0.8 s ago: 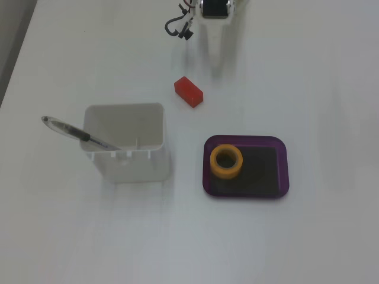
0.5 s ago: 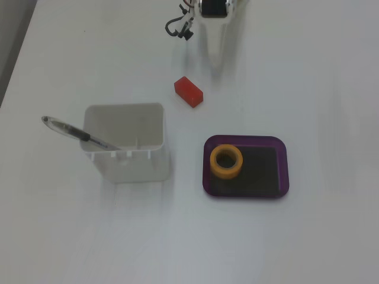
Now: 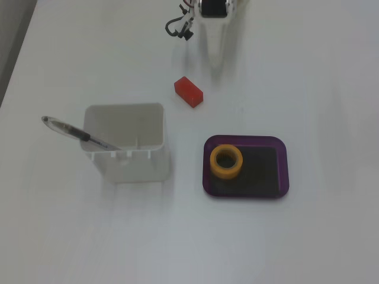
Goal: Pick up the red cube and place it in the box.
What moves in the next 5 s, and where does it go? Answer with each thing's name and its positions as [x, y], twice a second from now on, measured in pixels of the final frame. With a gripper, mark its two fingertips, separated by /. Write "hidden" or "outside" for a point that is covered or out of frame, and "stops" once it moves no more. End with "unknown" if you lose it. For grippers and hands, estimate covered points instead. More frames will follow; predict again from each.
red block: [188, 92] [188, 92] [188, 92] [188, 92] [203, 83] [218, 75] [241, 112] [265, 149] [268, 158] [267, 168] [267, 174]
white robot gripper: [216, 67]/[216, 64] [212, 65]/[213, 62] [194, 93]/[203, 76] [171, 101]/[197, 81] [193, 95]/[208, 77] [215, 89]/[219, 73] [242, 125]/[242, 109] [268, 162]/[265, 144] [272, 170]/[268, 153] [270, 172]/[267, 155] [279, 124]/[276, 114]

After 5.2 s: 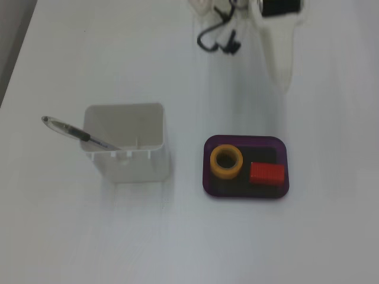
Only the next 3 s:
white robot gripper: [285, 91]/[282, 86] [223, 25]/[223, 23] [217, 60]/[218, 57] [217, 67]/[218, 64] stops

